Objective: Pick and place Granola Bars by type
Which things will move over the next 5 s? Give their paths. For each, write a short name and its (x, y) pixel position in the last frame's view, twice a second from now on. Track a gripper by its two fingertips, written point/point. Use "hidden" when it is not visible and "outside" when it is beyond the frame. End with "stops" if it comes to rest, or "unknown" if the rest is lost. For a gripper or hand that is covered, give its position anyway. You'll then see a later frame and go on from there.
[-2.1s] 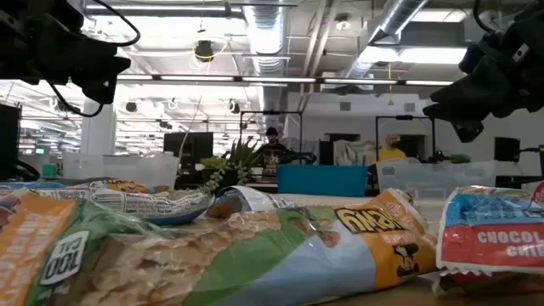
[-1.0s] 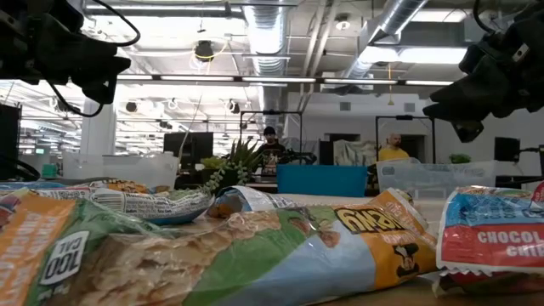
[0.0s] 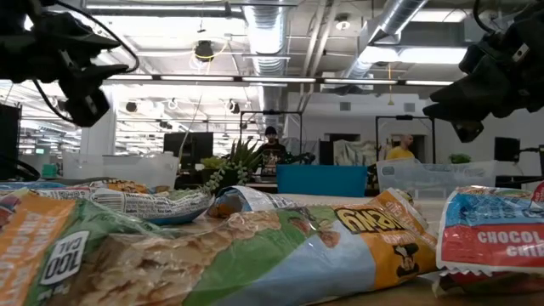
yellow and dark purple granola bar: (71, 186) (71, 186) (71, 186) (71, 186) (71, 186) (71, 186) (71, 186) (71, 186) (97, 159) (138, 99) (140, 105)
robot's left gripper: (126, 65)/(119, 47) (129, 69)/(125, 51) (118, 103)/(116, 87) (94, 130)/(98, 120) (69, 157)/(69, 150) (56, 185)/(52, 180) (59, 199)/(54, 197) (62, 200)/(59, 199) (88, 172)/(88, 168) (143, 99)/(147, 93) (133, 111)/(138, 109)

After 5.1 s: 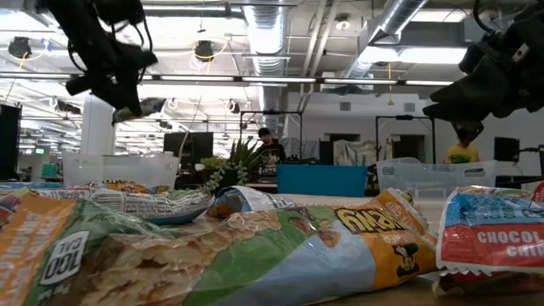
yellow and dark purple granola bar: (139, 110) (143, 139) hidden hidden hidden hidden hidden hidden hidden hidden hidden
blue granola bar: (24, 188) (24, 188) (24, 188) (24, 188) (24, 188) (24, 188) (24, 188) (25, 187) (26, 187) (29, 187) (37, 184)
robot's left gripper: (133, 118)/(139, 117) (144, 149)/(150, 147) (147, 152)/(156, 150) (153, 127)/(162, 123) (103, 103)/(104, 93) (45, 105)/(37, 92) (29, 139)/(14, 127) (35, 181)/(21, 178) (27, 196)/(13, 196) (22, 196)/(14, 196) (45, 194)/(44, 193)

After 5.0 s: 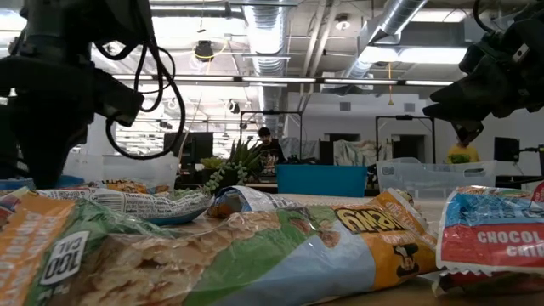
blue granola bar: (37, 184) (100, 146) (136, 128) (134, 133) (125, 143) (124, 150) hidden hidden hidden hidden hidden
robot's left gripper: (45, 194)/(44, 193) (124, 142)/(127, 140) (150, 121)/(154, 118) (144, 119)/(147, 117) (132, 136)/(136, 136) (132, 143)/(135, 143) (128, 143)/(138, 143) (130, 120)/(136, 116) (73, 81)/(73, 66) outside outside

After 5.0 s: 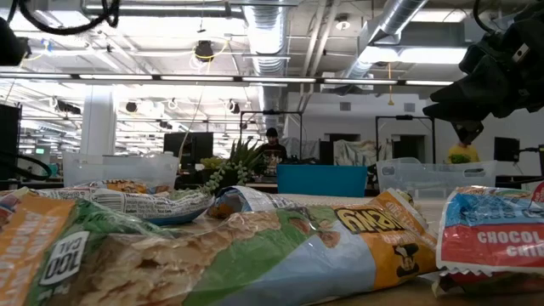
white and green granola bar: hidden hidden hidden hidden hidden hidden hidden hidden hidden (69, 49) (142, 61)
robot's left gripper: outside outside outside outside outside outside outside outside outside (80, 36)/(81, 32) (144, 66)/(146, 65)

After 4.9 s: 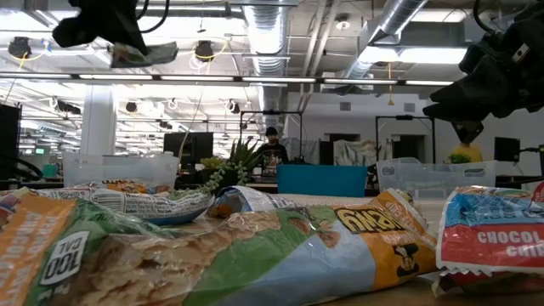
white and green granola bar: (143, 54) (139, 85) (135, 102) hidden hidden hidden hidden hidden hidden hidden hidden
robot's left gripper: (144, 60)/(146, 58) (136, 88)/(139, 88) (130, 106)/(135, 106) (123, 110)/(134, 111) (154, 92)/(163, 88) (155, 53)/(158, 40) (138, 13)/outside (91, 92)/(87, 72) (80, 147)/(67, 119) (101, 173)/(96, 161) (82, 215)/(74, 211)

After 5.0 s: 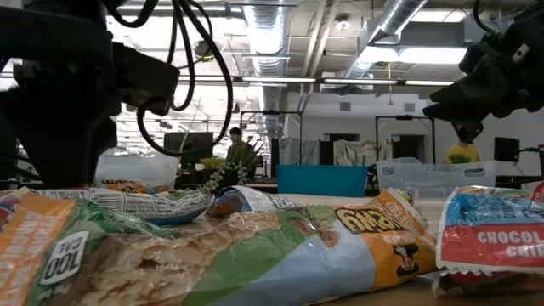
orange and light blue Chewy granola bar: (99, 192) (99, 192) (99, 192) (99, 192) (99, 192) (99, 192) (98, 192) (98, 190) (109, 178) (196, 108) (274, 59)
robot's left gripper: (82, 215)/(74, 210) (82, 217)/(74, 214) (83, 216)/(79, 214) (116, 191)/(115, 186) (103, 198)/(100, 194) (103, 199)/(97, 192) (98, 213)/(89, 209) (87, 214)/(82, 212) (93, 210)/(91, 209) (209, 114)/(211, 110) (292, 51)/(293, 47)

